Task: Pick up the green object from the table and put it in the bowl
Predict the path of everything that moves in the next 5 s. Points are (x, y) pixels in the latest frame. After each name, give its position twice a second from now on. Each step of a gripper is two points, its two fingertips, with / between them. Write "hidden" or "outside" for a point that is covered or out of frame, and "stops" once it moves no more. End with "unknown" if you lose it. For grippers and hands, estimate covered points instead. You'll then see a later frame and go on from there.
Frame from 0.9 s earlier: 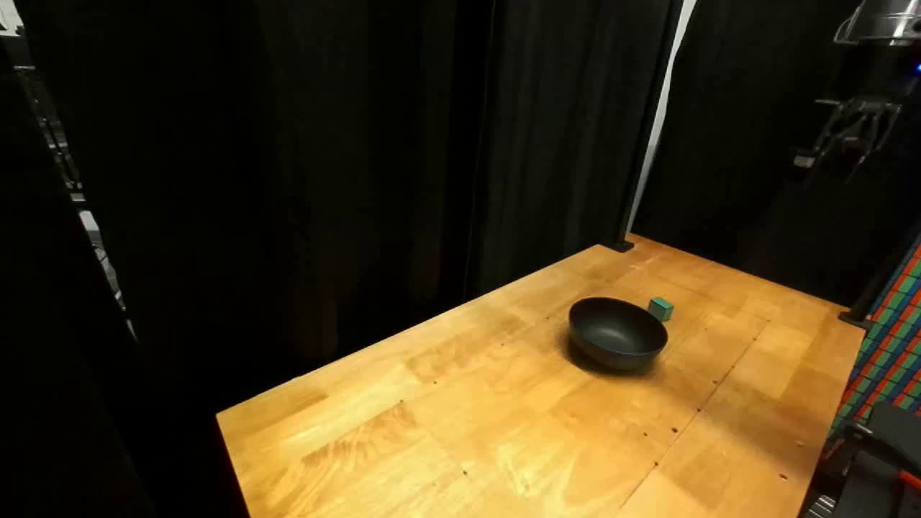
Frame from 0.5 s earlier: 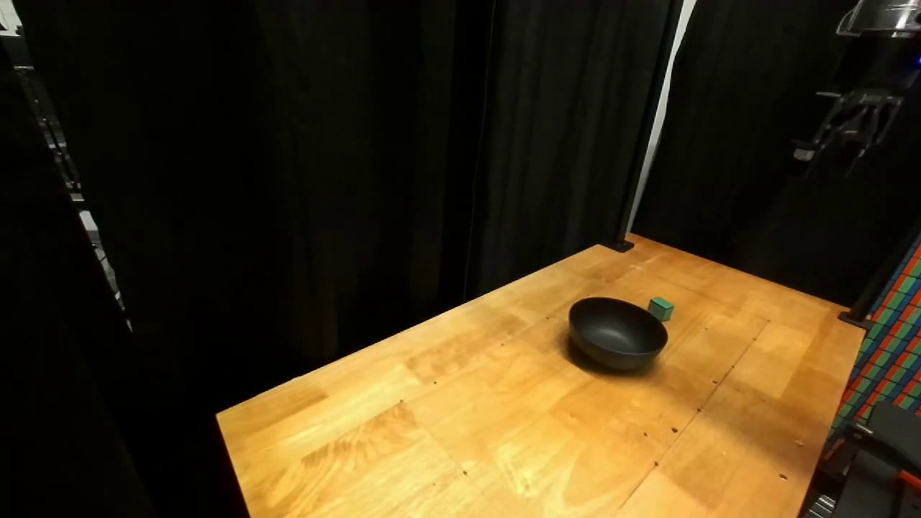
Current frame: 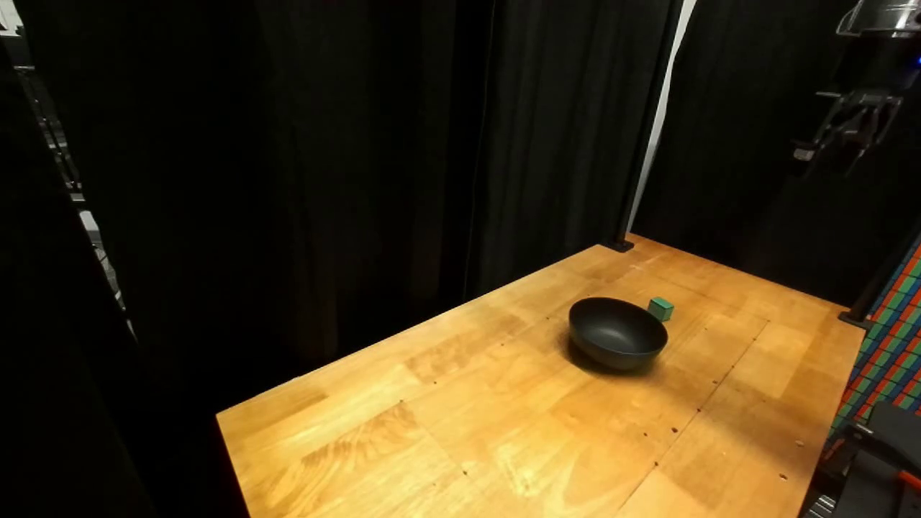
green cube: (661, 309) (661, 309) (661, 309) (661, 309) (661, 309) (661, 309) (661, 309) (661, 309) (663, 302) (665, 295) (666, 291)
gripper: (838, 174)/(800, 178) (838, 175)/(800, 179) (878, 184)/(867, 186) (886, 182)/(876, 184) (780, 184)/(747, 195) (696, 209)/(665, 220) (682, 259)/(653, 265) (675, 304)/(647, 308) (670, 313)/(652, 316) (686, 303)/(676, 304) (666, 300)/(654, 304)

